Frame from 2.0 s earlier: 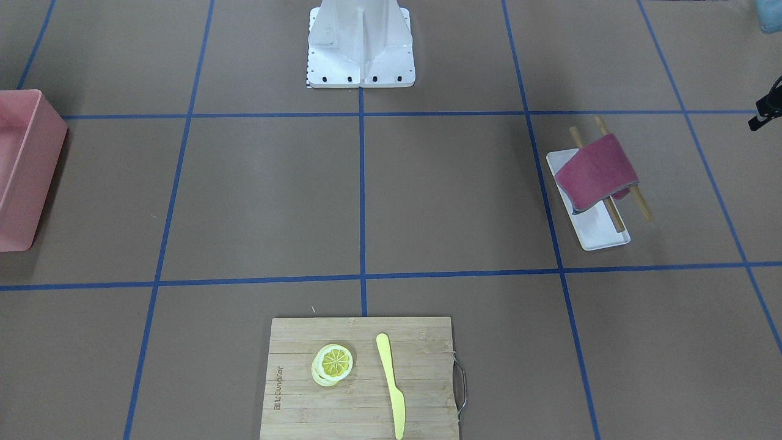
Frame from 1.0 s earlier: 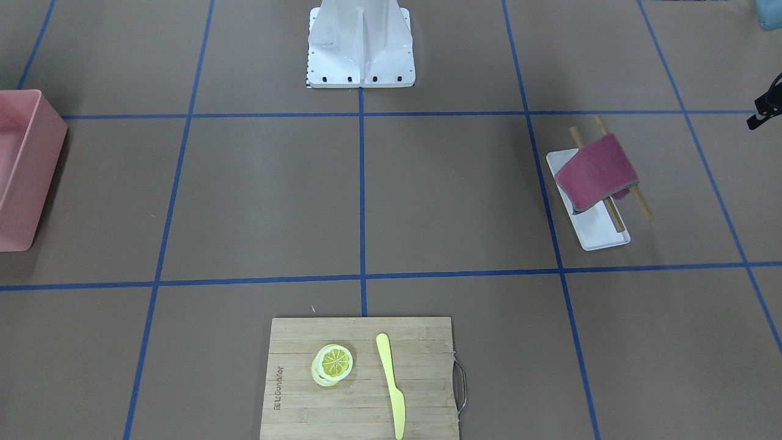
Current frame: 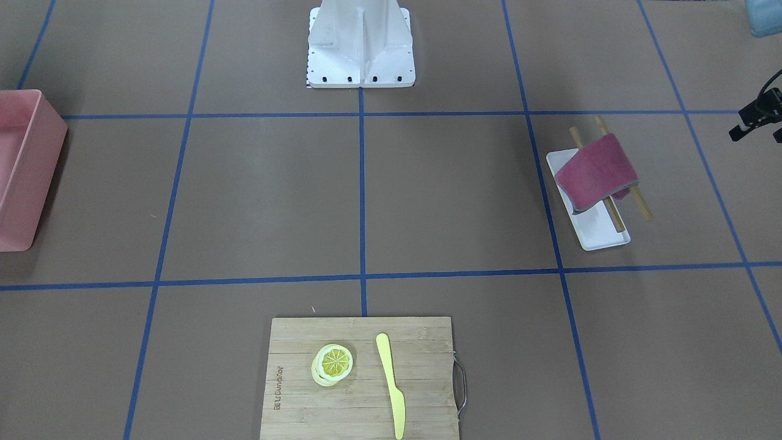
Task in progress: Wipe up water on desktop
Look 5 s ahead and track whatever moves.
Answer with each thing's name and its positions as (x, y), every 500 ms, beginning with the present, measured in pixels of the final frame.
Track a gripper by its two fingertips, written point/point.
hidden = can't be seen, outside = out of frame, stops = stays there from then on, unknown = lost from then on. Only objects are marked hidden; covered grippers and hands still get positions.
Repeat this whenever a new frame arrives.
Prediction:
pink cloth: (596, 172) (596, 172) (596, 172) (595, 172) (575, 174) (541, 177) (507, 180) (446, 174) (371, 164) (322, 158) (319, 160)
robot's left gripper: (774, 139)/(733, 137) (697, 156)/(660, 157) (646, 161)/(614, 164) (627, 162)/(611, 163) (617, 160)/(616, 161) (611, 151)/(610, 151) (556, 163)/(555, 163) (434, 152)/(432, 152) (355, 145)/(354, 145) (320, 136)/(318, 136) (315, 136)/(313, 137)
robot's right gripper: outside outside outside outside outside outside outside (20, 145)/outside (117, 112)/(71, 143) (240, 99)/(202, 133) (290, 99)/(257, 130)

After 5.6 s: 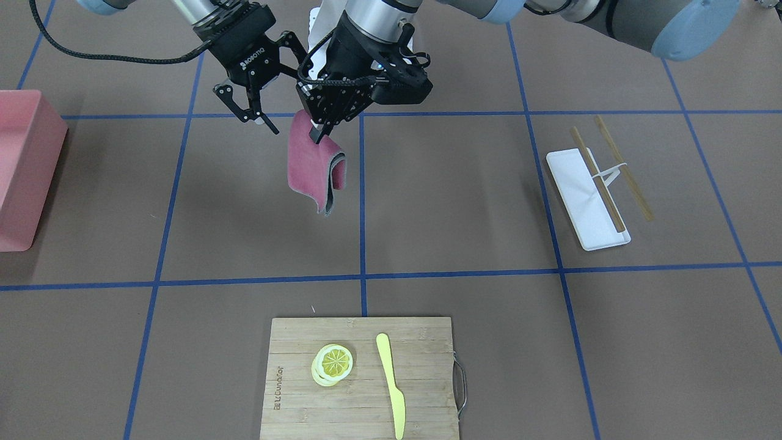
pink cloth: (314, 163) (312, 152) (310, 141) (307, 132) (298, 128) (287, 131) (270, 143) (244, 155) (203, 169) (222, 170) (275, 164)
robot's left gripper: (317, 140)/(315, 140) (313, 129)/(312, 129) (308, 115)/(307, 115) (307, 109)/(305, 109) (343, 109)/(315, 115) (427, 128)/(387, 132) (477, 150)/(437, 154) (564, 166)/(522, 171) (648, 170)/(605, 171) (694, 165)/(649, 165) (712, 155)/(667, 154)
robot's right gripper: (313, 103)/(279, 132) (318, 105)/(284, 131) (316, 108)/(288, 130) (303, 113)/(298, 117) (290, 111)/(288, 112) (300, 115)/(298, 115) (298, 121)/(296, 122) (222, 146)/(220, 146) (161, 154)/(158, 154) (230, 158)/(227, 158) (276, 144)/(274, 144)

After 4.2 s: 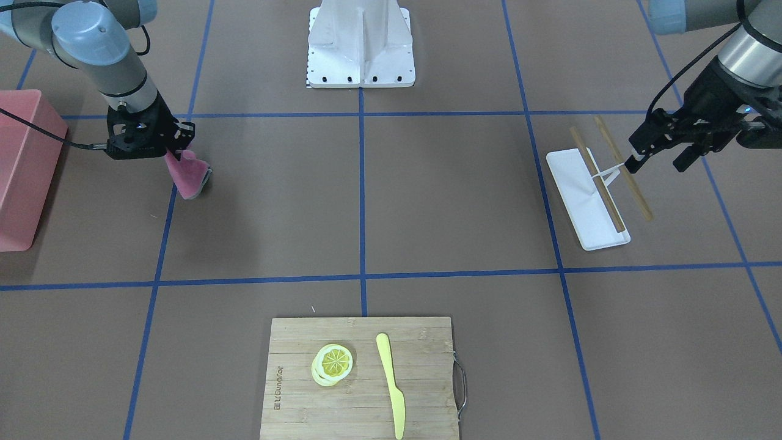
pink cloth: (188, 174) (241, 168) (255, 163) (213, 160) (236, 158) (295, 156) (269, 174) (203, 169) (118, 153) (38, 139) (26, 149)
robot's left gripper: (672, 169)/(627, 170) (698, 161)/(654, 160) (722, 154)/(677, 152) (732, 151)/(687, 149) (733, 151)/(688, 149) (735, 150)/(689, 148) (733, 146)/(688, 143) (732, 138)/(687, 134) stops
robot's right gripper: (175, 159)/(173, 159) (260, 151)/(257, 151) (250, 147)/(248, 147) (181, 145)/(179, 145) (238, 138)/(236, 138) (304, 136)/(302, 136) (275, 159)/(273, 159) (194, 158)/(192, 158) (127, 139)/(124, 139) (24, 124)/(21, 124) outside

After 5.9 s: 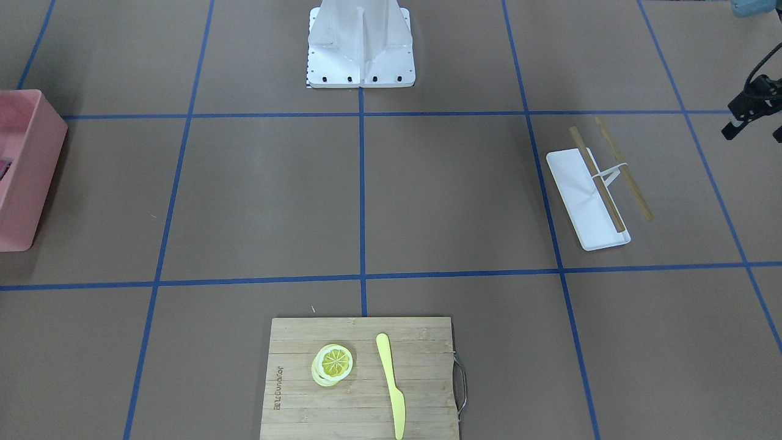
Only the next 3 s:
robot's left gripper: (774, 141)/(727, 137) outside outside outside outside outside outside

